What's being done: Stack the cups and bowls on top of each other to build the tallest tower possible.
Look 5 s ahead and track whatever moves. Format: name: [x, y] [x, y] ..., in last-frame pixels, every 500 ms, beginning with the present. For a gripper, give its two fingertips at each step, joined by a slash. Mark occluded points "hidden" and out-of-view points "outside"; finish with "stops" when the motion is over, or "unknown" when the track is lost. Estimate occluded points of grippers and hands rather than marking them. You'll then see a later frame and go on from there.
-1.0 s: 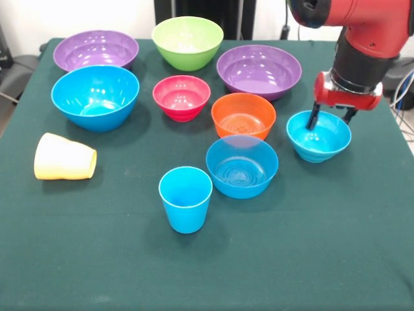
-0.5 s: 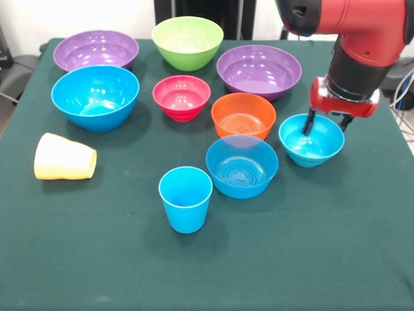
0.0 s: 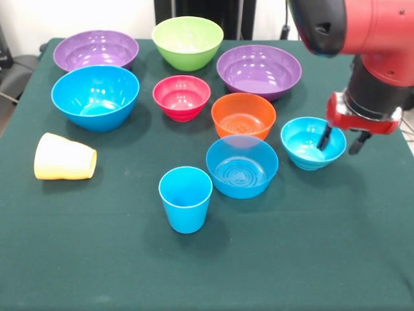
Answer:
small light blue bowl: [313, 143] [329, 152] [336, 161] [338, 168] [353, 177] [384, 170] [405, 141] [406, 132] [402, 127] [404, 144] [393, 191]
gripper: [353, 155]/[330, 152] [371, 172]/[358, 170] [369, 173]/[369, 173] [372, 179]/[372, 179] [390, 193]/[390, 193] outside outside outside outside outside outside

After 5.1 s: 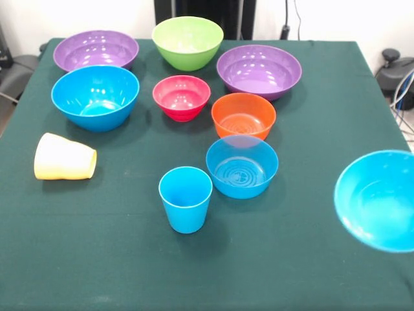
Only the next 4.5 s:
small light blue bowl: [389, 201] [332, 236] [280, 261] [245, 272] [224, 268] [198, 259] [172, 246] [188, 230] [204, 205] [207, 190]
gripper: outside [385, 236]/[385, 236] [330, 267]/[330, 267] [311, 280]/[311, 280] [294, 276]/[294, 276] [272, 271]/[272, 271] [243, 260]/[243, 260] [258, 247]/[258, 247] [268, 221]/[268, 221] [262, 199]/[262, 199]

